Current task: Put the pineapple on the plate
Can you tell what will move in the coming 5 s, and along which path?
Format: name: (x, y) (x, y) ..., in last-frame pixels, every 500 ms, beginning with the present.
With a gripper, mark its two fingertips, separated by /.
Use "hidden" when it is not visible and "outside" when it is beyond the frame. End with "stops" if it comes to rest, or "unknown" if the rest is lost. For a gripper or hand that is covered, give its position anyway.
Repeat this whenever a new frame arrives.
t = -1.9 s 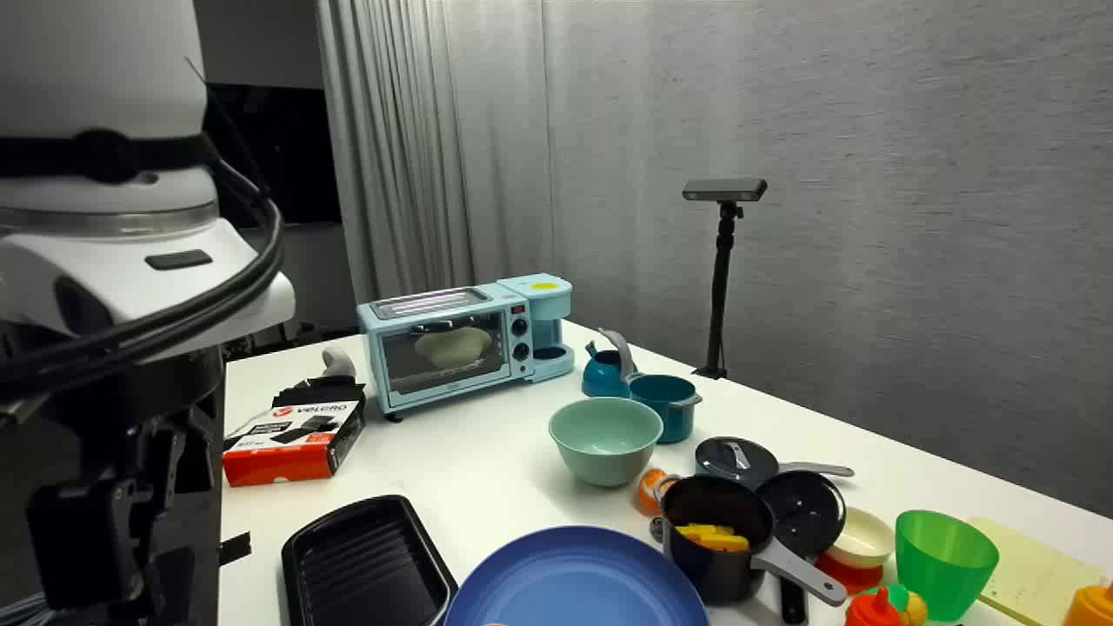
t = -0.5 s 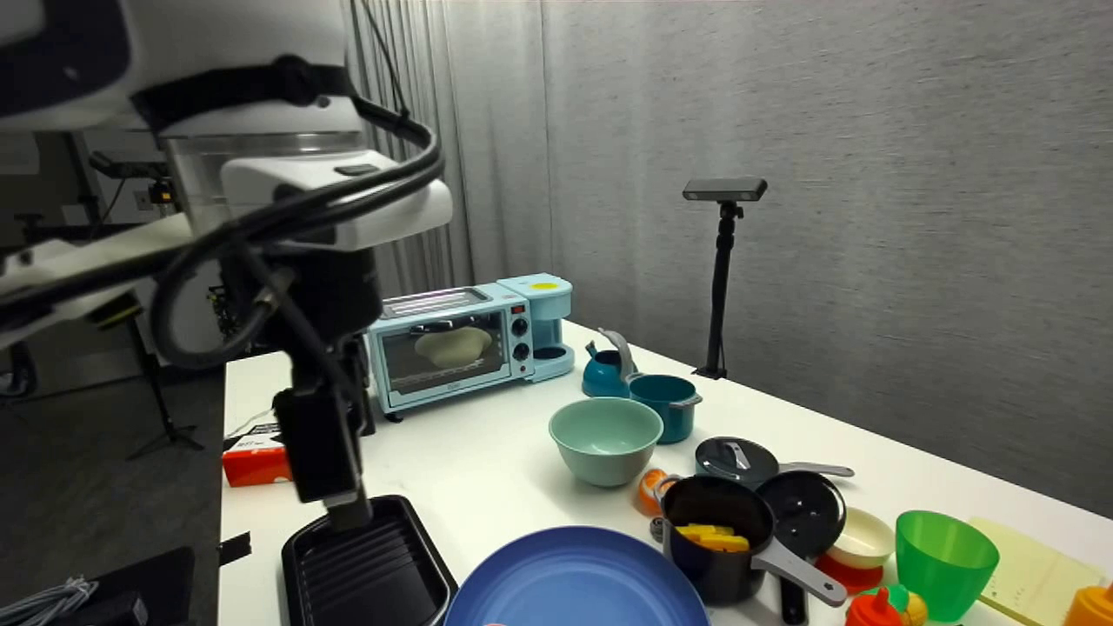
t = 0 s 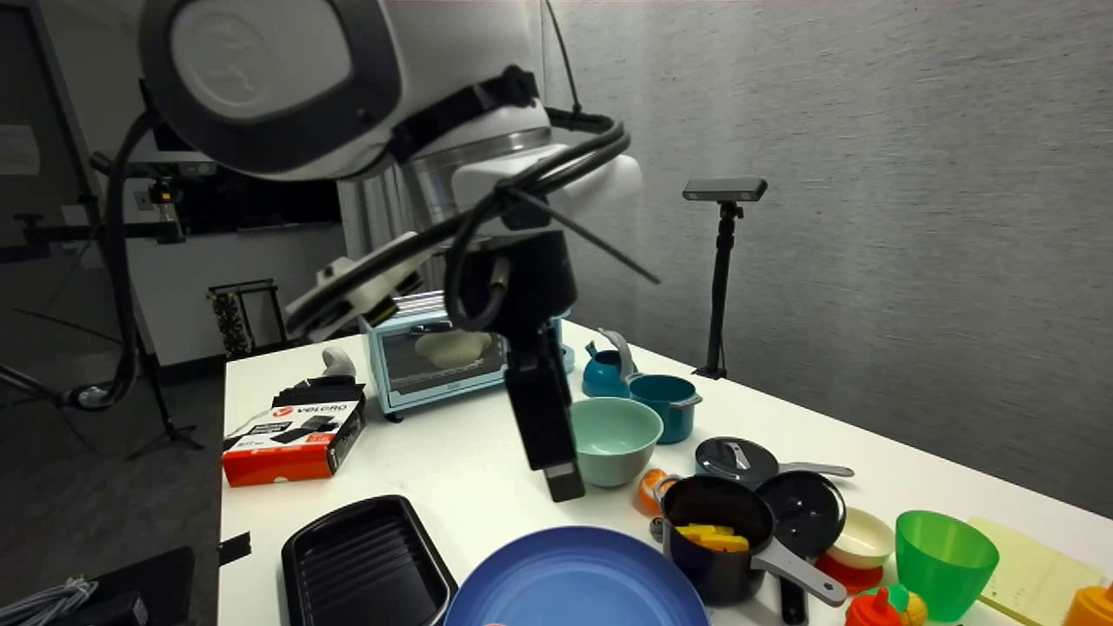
gripper: (570, 493)/(561, 423) (721, 518)/(711, 438) (719, 512)/(711, 432) (731, 522)/(727, 438) (868, 624)/(890, 508) outside outside outside outside outside outside

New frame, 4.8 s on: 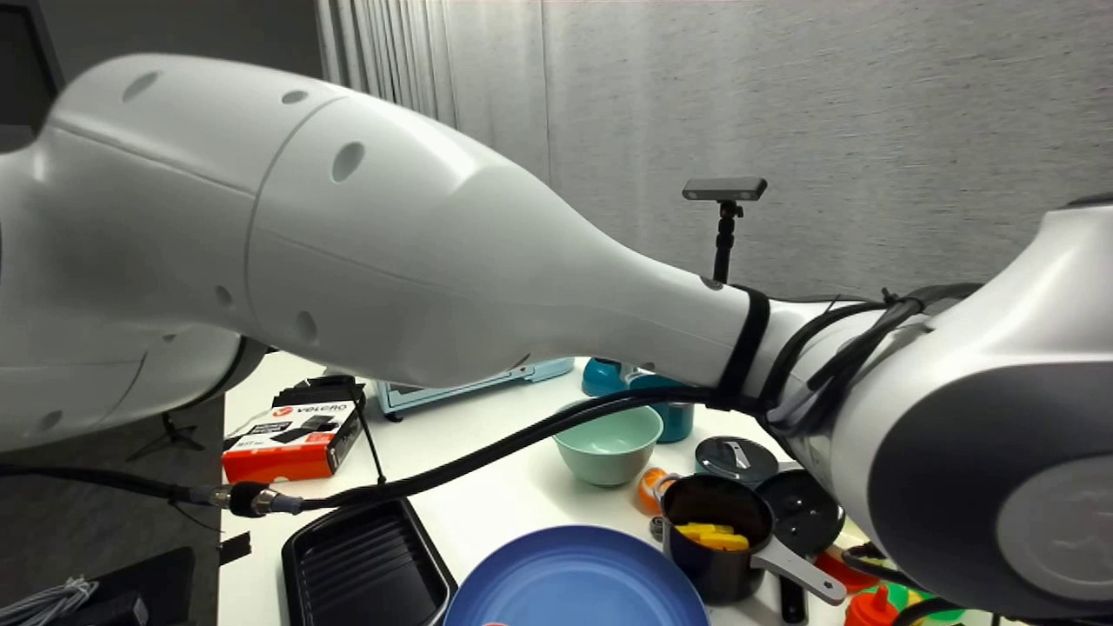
plush pineapple toy: hidden hidden hidden hidden hidden hidden hidden (863, 514) (775, 487) (744, 487) (720, 515)
gripper: outside outside outside outside outside outside (941, 536)/(944, 529) (812, 486)/(813, 481) (722, 456)/(720, 451) (705, 463)/(703, 458) (687, 489)/(685, 484)

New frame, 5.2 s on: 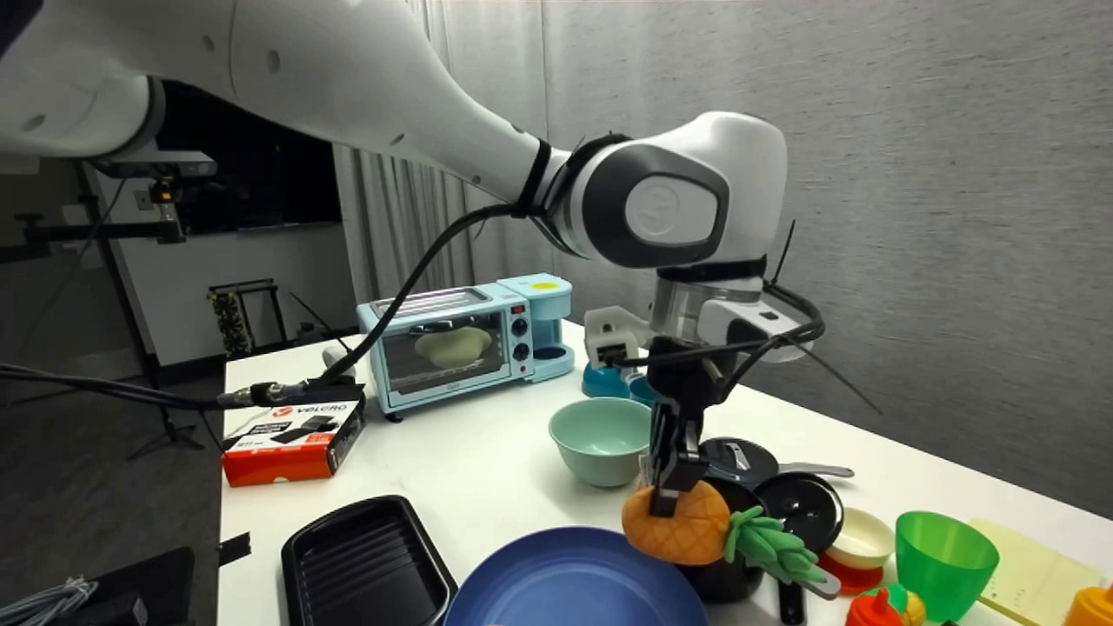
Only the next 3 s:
plush pineapple toy: (706, 530) (637, 565) (594, 588) (588, 581) (595, 589) stops
gripper: (662, 515)/(661, 509) (600, 547)/(598, 541) (549, 588)/(546, 578) (510, 581)/(498, 543) (464, 536)/(448, 497) (447, 481)/(425, 455) (434, 458)/(411, 434)

